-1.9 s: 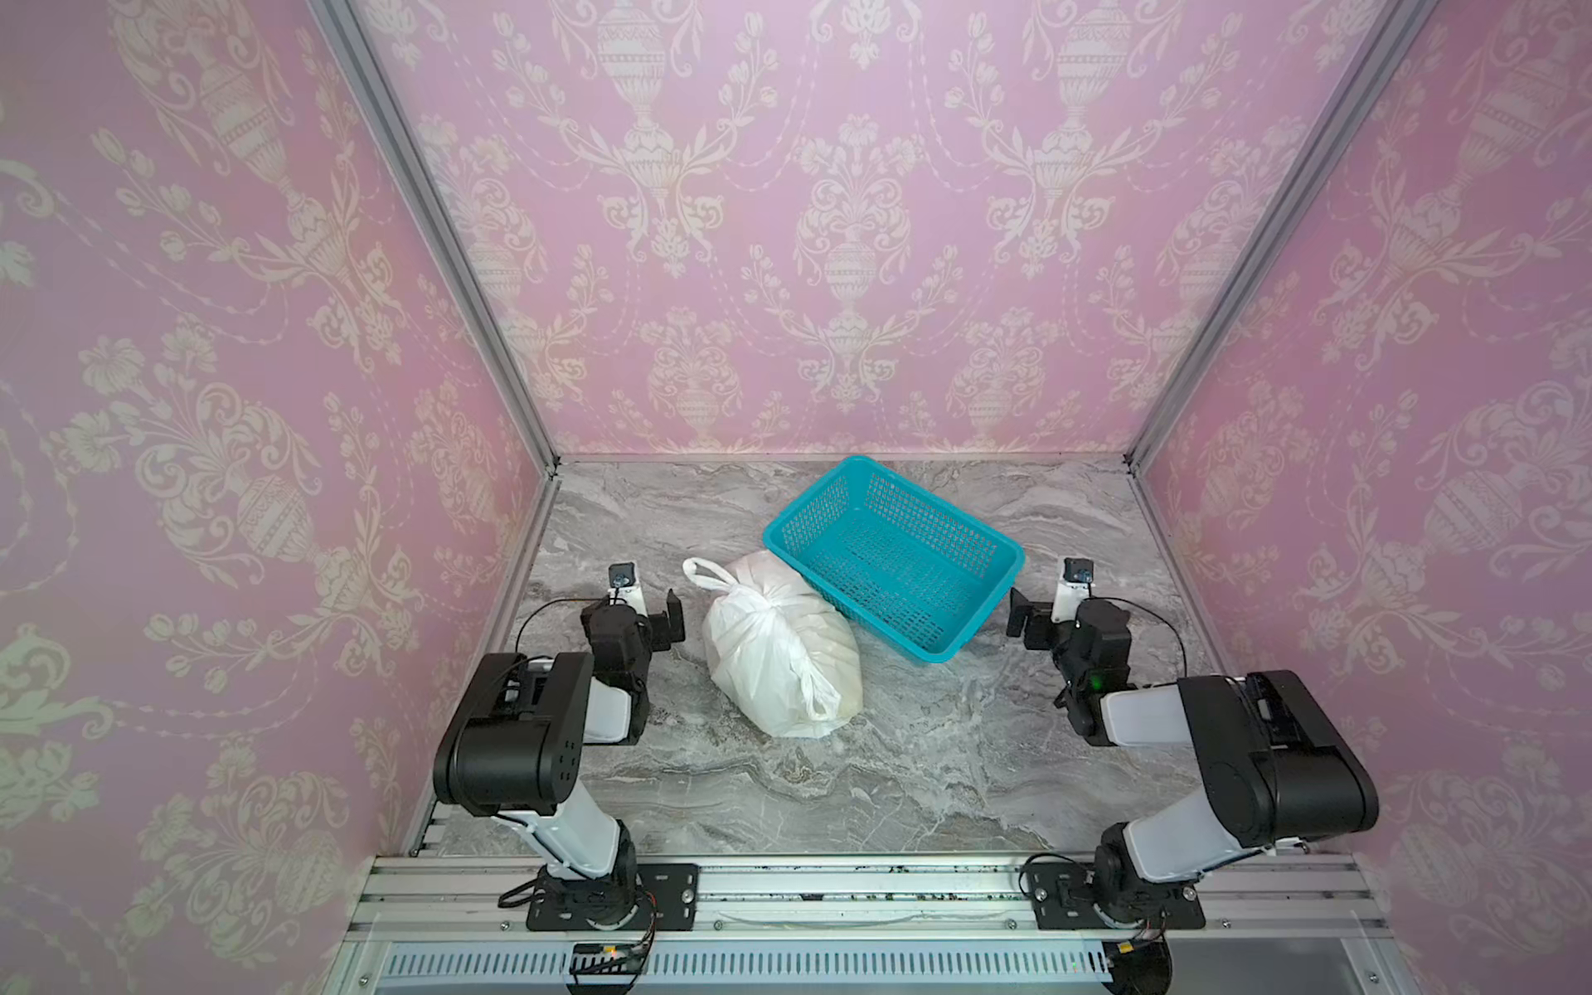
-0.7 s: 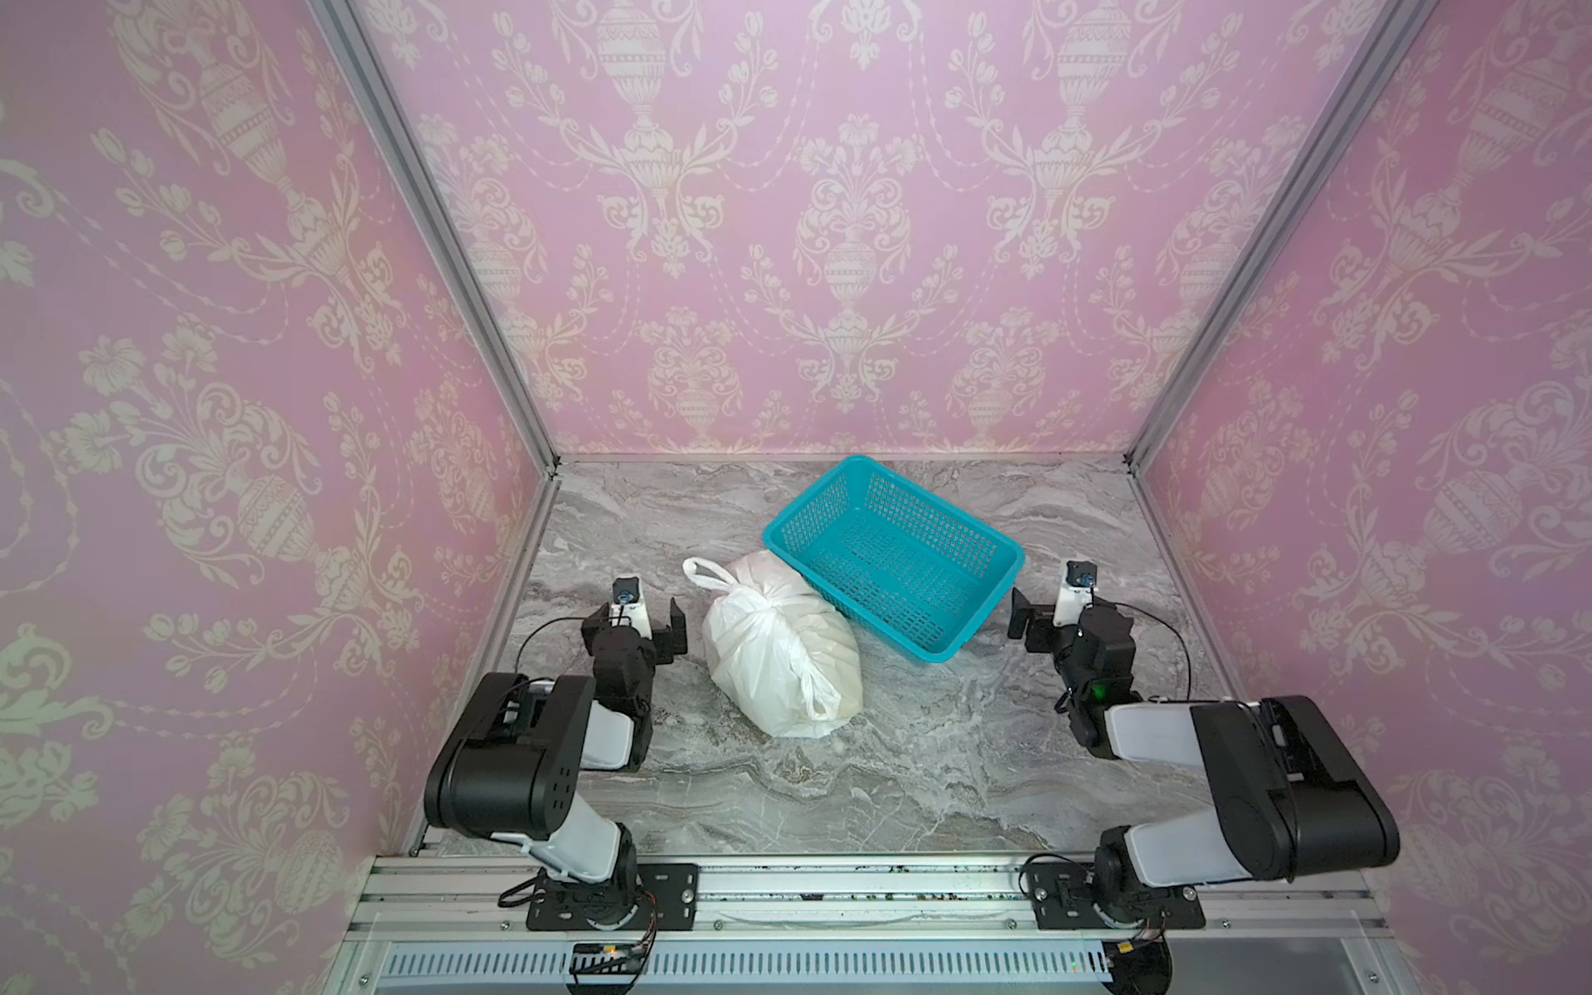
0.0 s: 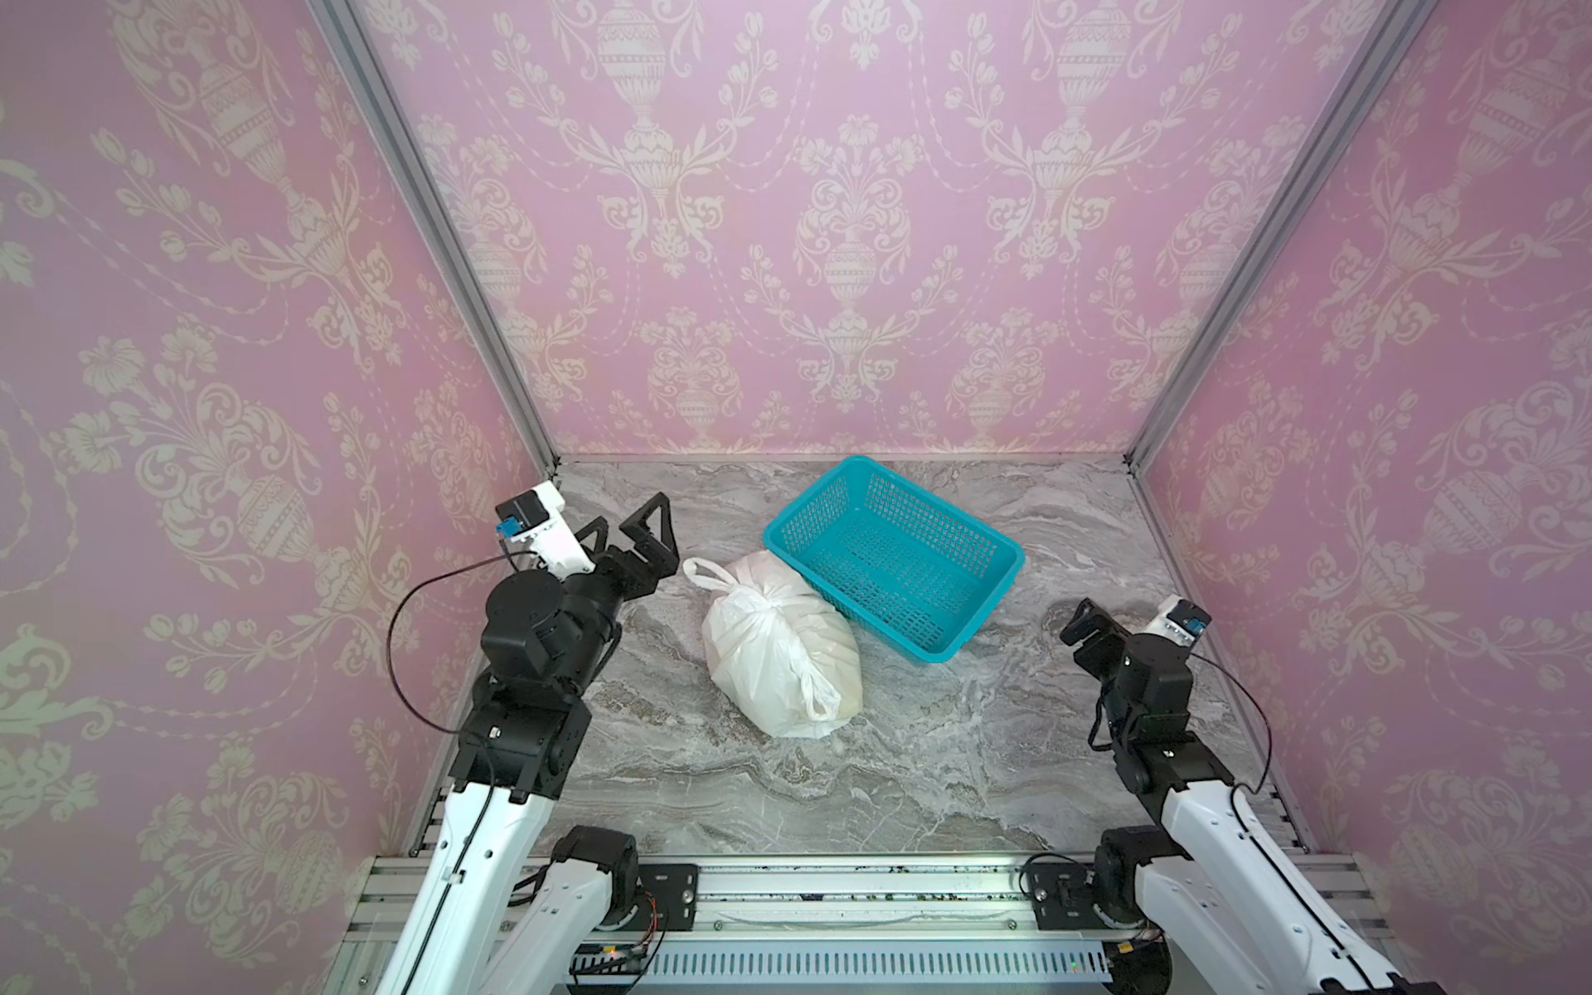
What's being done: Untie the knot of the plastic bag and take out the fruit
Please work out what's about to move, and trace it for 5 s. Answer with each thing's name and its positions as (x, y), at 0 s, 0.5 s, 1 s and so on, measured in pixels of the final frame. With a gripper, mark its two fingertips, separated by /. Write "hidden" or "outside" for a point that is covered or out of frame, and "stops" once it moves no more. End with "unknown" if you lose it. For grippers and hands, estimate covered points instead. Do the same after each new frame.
robot's left gripper: (605, 522)/(664, 499) (621, 596)/(676, 579) (614, 605)/(669, 582) (624, 605)/(676, 582) (706, 595)/(745, 588) (737, 604)/(789, 609) (778, 611)/(782, 612) (751, 594)/(800, 605) (766, 627)/(813, 641) (789, 634)/(791, 634) (759, 636)/(813, 650)
robot's right gripper: (1083, 602)/(1136, 641) (957, 597)/(1008, 601) (793, 641)/(849, 613) (754, 621)/(812, 594) (824, 590)/(871, 579) (855, 609)/(902, 598) (851, 611)/(899, 599) (810, 596)/(856, 583) (819, 552)/(867, 546) (804, 591)/(848, 582) (799, 589)/(841, 580)

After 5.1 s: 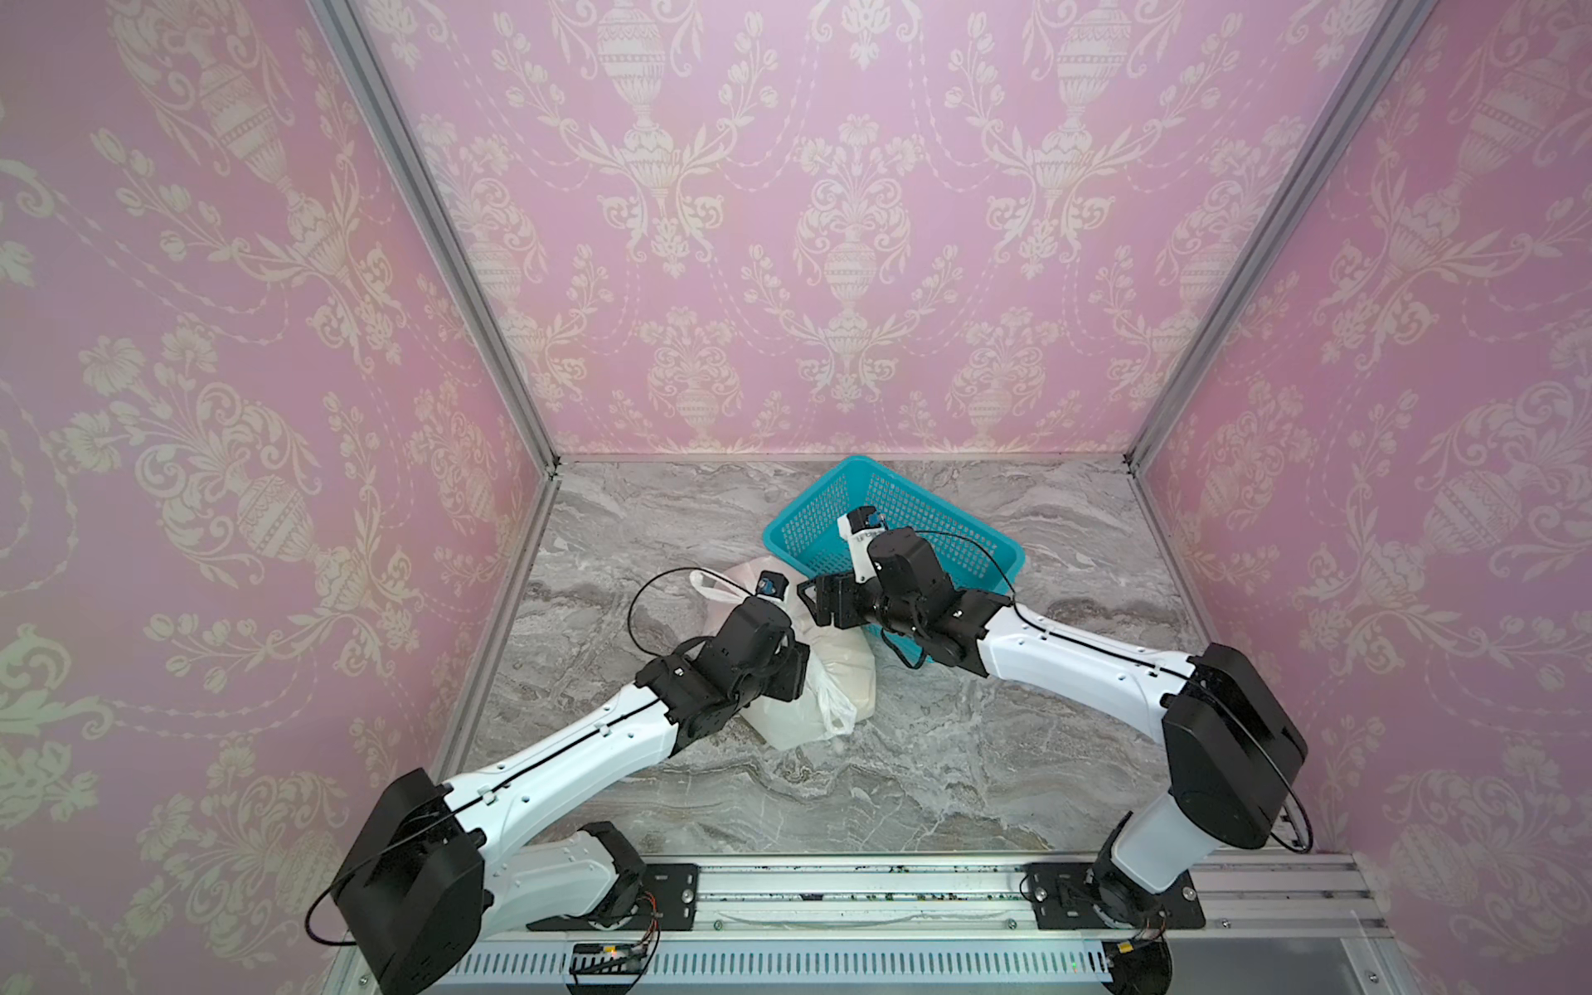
teal plastic basket: (893, 557) (893, 557) (893, 557) (893, 557) (900, 551) (908, 544) (915, 539) stops
robot's left gripper: (767, 644)/(807, 655) (783, 645)/(785, 645) (777, 651)/(779, 652) (756, 644)/(758, 645) (686, 594)/(688, 594) (682, 588)/(683, 588) (687, 585)/(689, 585) (680, 583)/(716, 580) (631, 583)/(693, 577) stops
robot's right gripper: (799, 589)/(841, 580) (788, 586)/(828, 581) (765, 605)/(786, 603) (799, 586)/(799, 586) (843, 586)/(844, 586) (895, 593)/(895, 594) (937, 583)/(937, 583) (928, 567)/(969, 581) (851, 626)/(899, 576) (846, 668)/(885, 606) (839, 652)/(869, 599)

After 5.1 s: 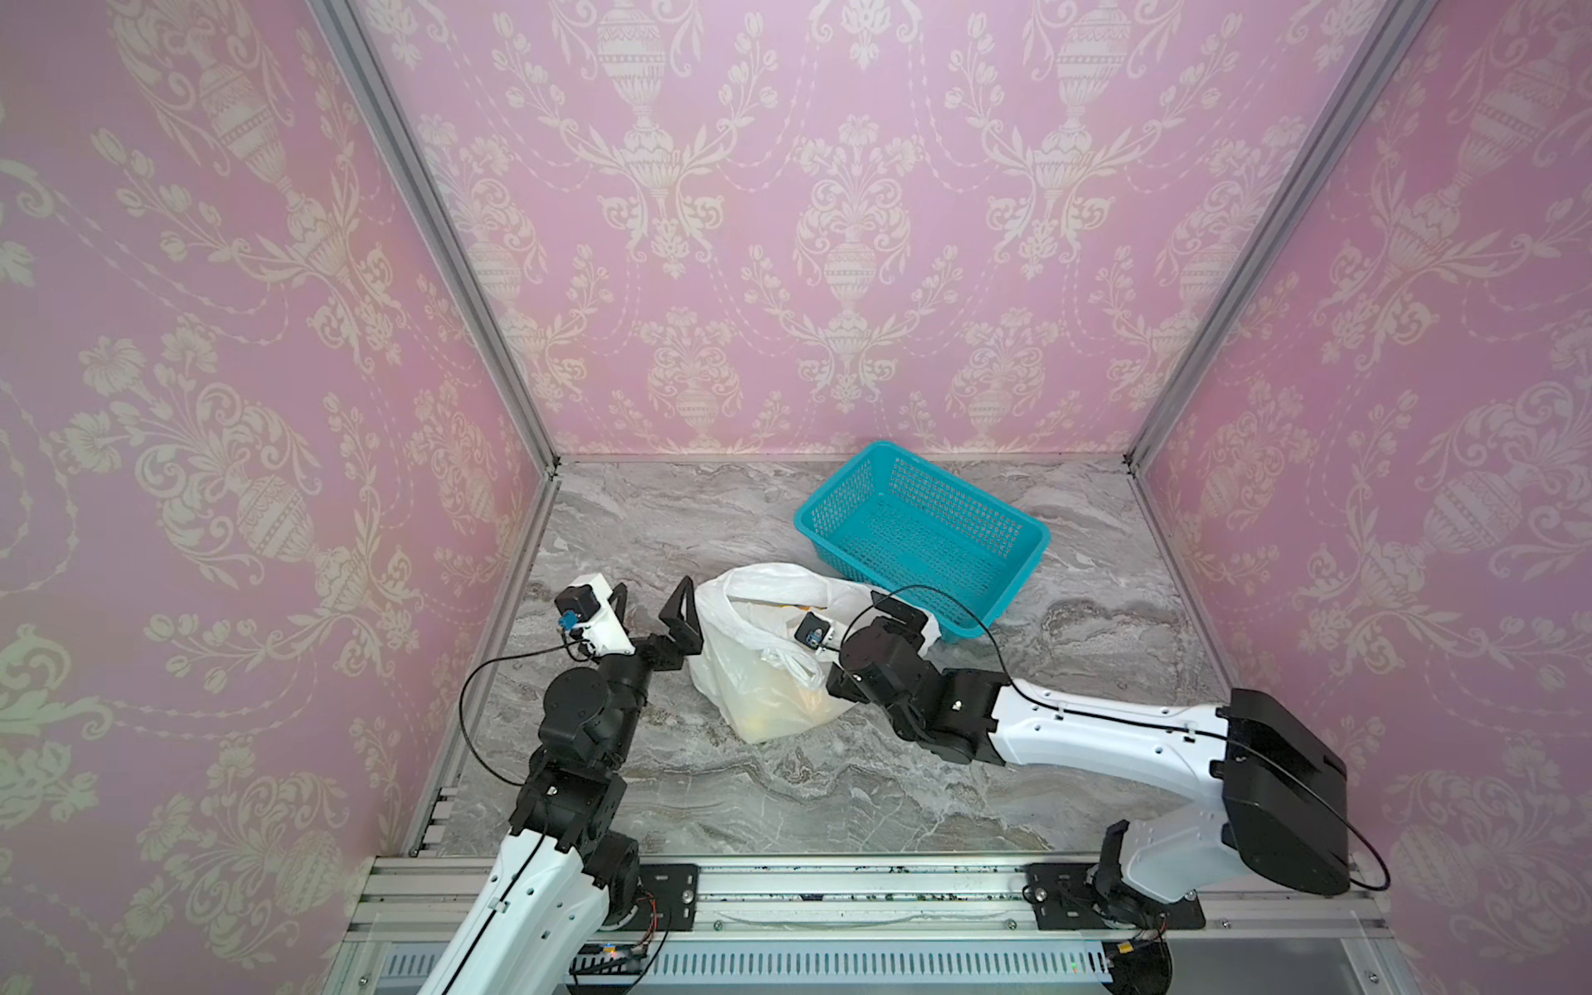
white plastic bag: (791, 647) (786, 647) (782, 647) (795, 637) (803, 632) (802, 632) (800, 632) (797, 632) (797, 636) (782, 631) (719, 601)
robot's left gripper: (625, 587)/(689, 580) (627, 587)/(691, 580) (631, 587)/(694, 582) (664, 585)/(724, 592) (740, 593)/(796, 624) (712, 647)/(767, 635) (707, 683)/(751, 641) (743, 644)/(747, 641) (743, 606)/(744, 606) (686, 554)/(688, 553) (620, 445)/(622, 444)
robot's right gripper: (840, 652)/(874, 596) (840, 629)/(878, 584) (808, 594)/(845, 561) (883, 554)/(891, 552) (896, 556)/(897, 556) (905, 556)/(905, 556) (906, 560)/(907, 560) (882, 561)/(910, 559) (827, 551)/(872, 544) (846, 502)/(847, 502) (834, 434)/(835, 434)

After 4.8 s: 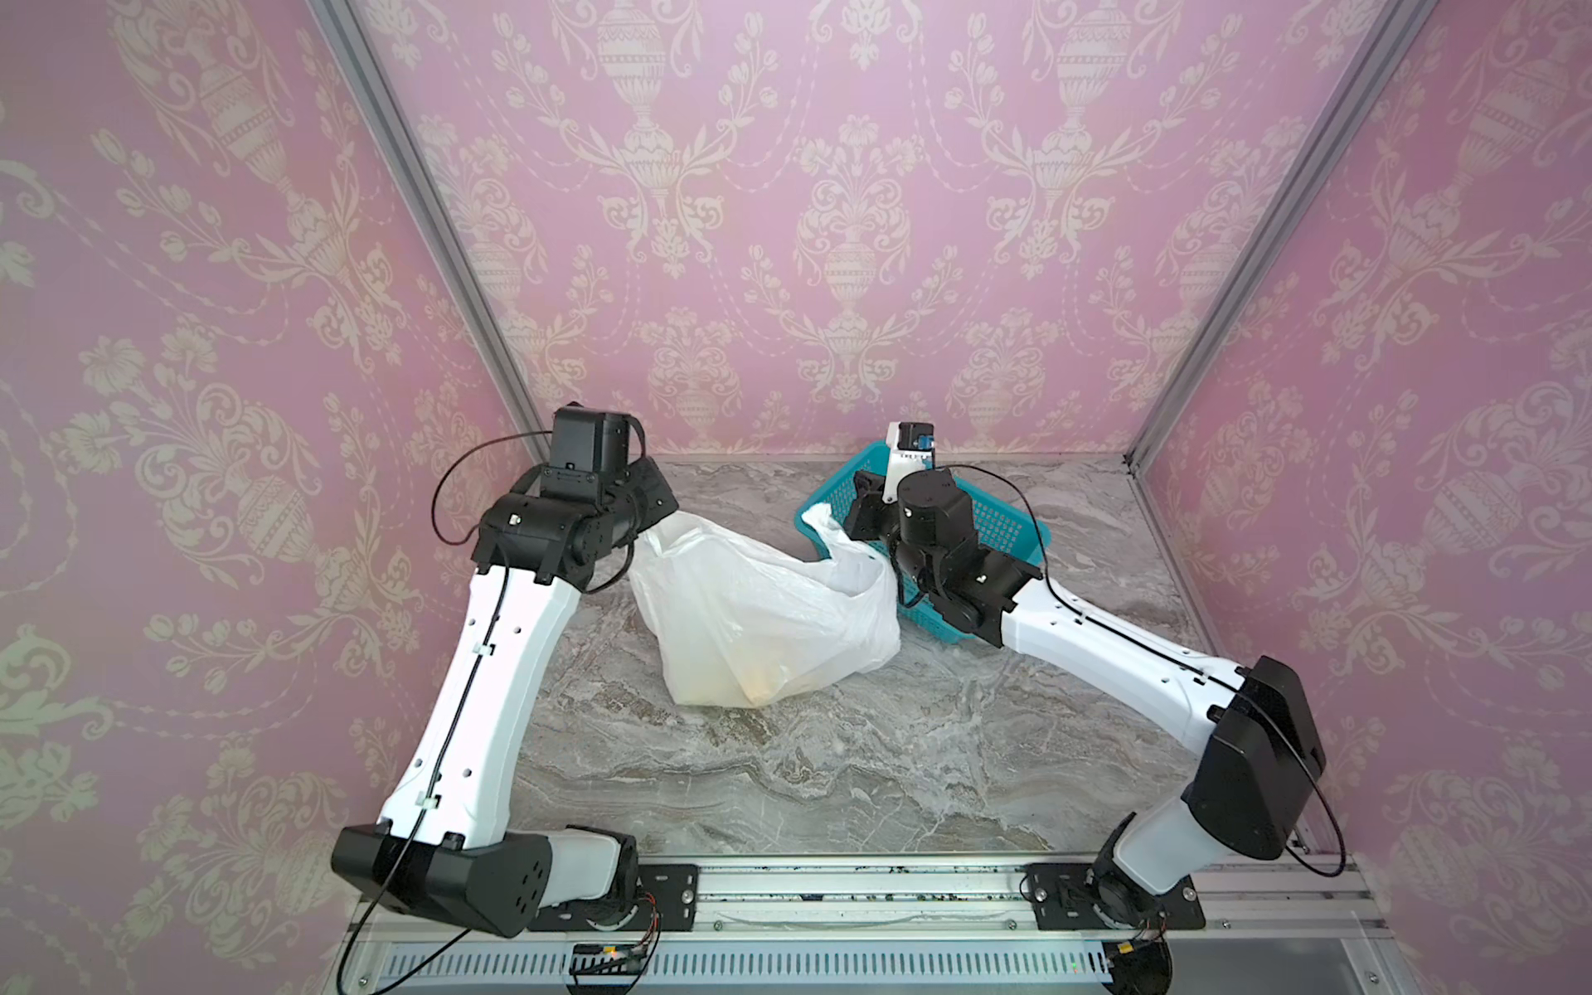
white plastic bag: (756, 614) (664, 582) (670, 592) (675, 595) (684, 601) (708, 595) (731, 590) (738, 587) (727, 587) stops
yellow-orange fruit: hidden (657, 562) (654, 570) (654, 577) (659, 576) (683, 571) (706, 565) (719, 562) stops
green and orange fruit: hidden hidden (666, 605) (671, 608) (682, 610) (712, 598) (741, 586) (756, 578) stops
robot's left gripper: (646, 496)/(647, 495) (638, 474)/(640, 473) (637, 538)/(638, 537) (636, 557)/(637, 556) (636, 575)/(638, 575) (623, 520)/(625, 519) (705, 639)/(707, 639) (659, 526)/(722, 512) (616, 450)/(692, 454) (624, 479)/(685, 489) (642, 487)/(697, 509)
robot's right gripper: (856, 474)/(857, 474) (791, 435)/(810, 435) (682, 595)/(748, 559) (665, 666)/(727, 625) (755, 569)/(755, 568) (756, 417)/(757, 417) (803, 524)/(803, 524) (846, 532)/(905, 522) (925, 579)/(981, 581) (848, 625)/(904, 624) (786, 614)/(844, 611)

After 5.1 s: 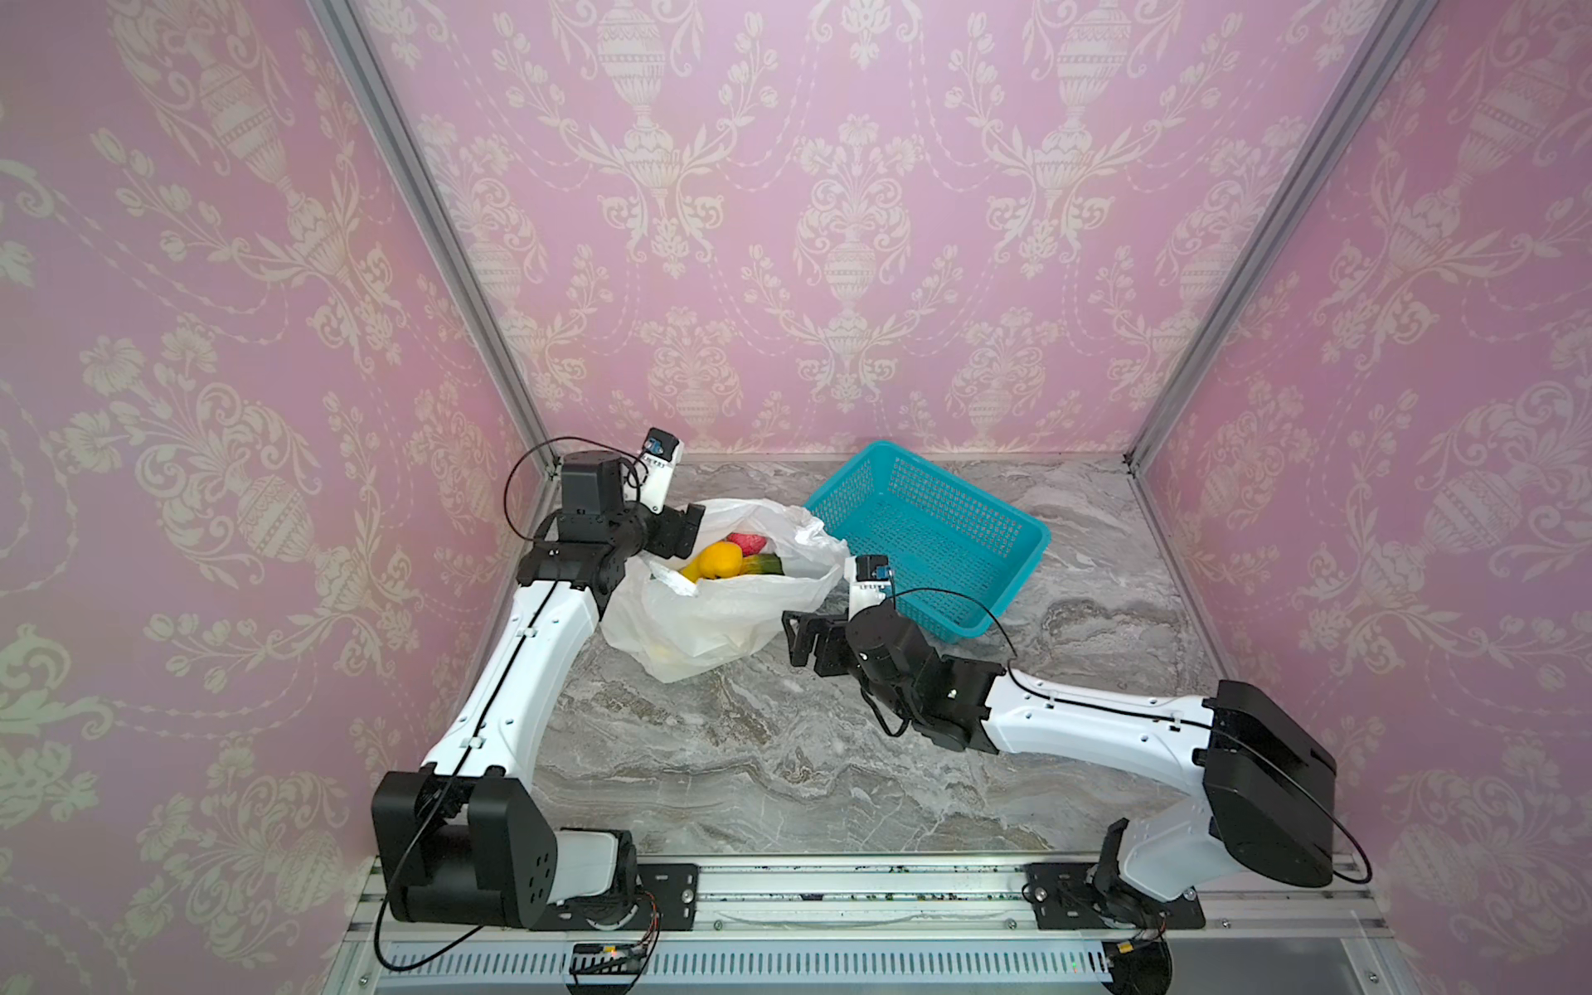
white plastic bag: (716, 587) (716, 587) (714, 580) (708, 544) (711, 559) (716, 587) (725, 596) (734, 604) (752, 605) stops
yellow-orange fruit: (719, 560) (721, 560) (729, 555) (737, 563) (750, 586) (764, 612) (767, 607) (771, 602) (782, 611) stops
red fruit: (746, 545) (746, 545) (746, 540) (732, 513) hidden hidden hidden hidden hidden hidden hidden
robot's left gripper: (646, 488)/(701, 510) (674, 508)/(715, 531) (685, 481)/(686, 481) (686, 399)/(687, 399) (735, 538)/(736, 539) (751, 550)/(752, 551) (751, 549)/(752, 550) (760, 575)/(761, 576) (773, 592)/(774, 593) stops
robot's right gripper: (785, 615)/(843, 613) (798, 621)/(856, 618) (820, 622)/(877, 620) (821, 621)/(878, 620) (807, 633)/(865, 616) (767, 650)/(823, 615) (794, 640)/(818, 627) (881, 610)/(882, 610) (894, 611)/(896, 611) (873, 641)/(924, 610) (785, 707)/(836, 650)

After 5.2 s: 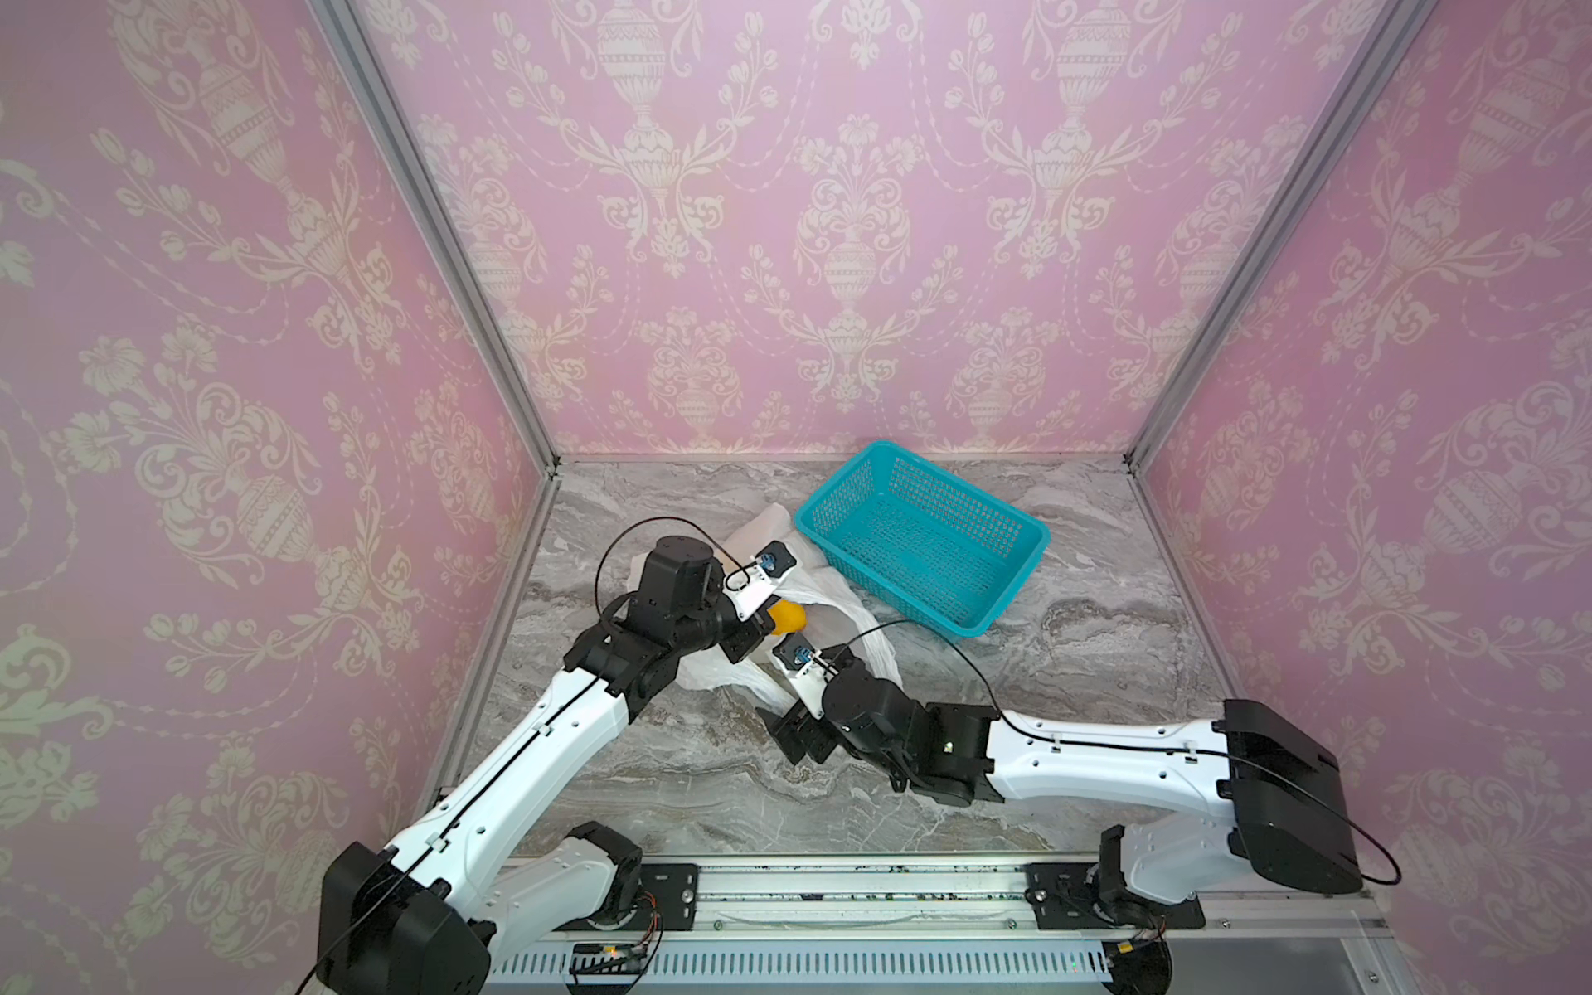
robot's right gripper: (759, 710)/(806, 657) (713, 735)/(713, 734) (640, 816)/(667, 762) (776, 764)/(817, 701) (797, 699)/(810, 685) (750, 645)/(766, 635) (758, 662)/(777, 650) (755, 673)/(801, 645) (751, 631)/(804, 606) (760, 635)/(807, 608) (773, 647)/(803, 625)

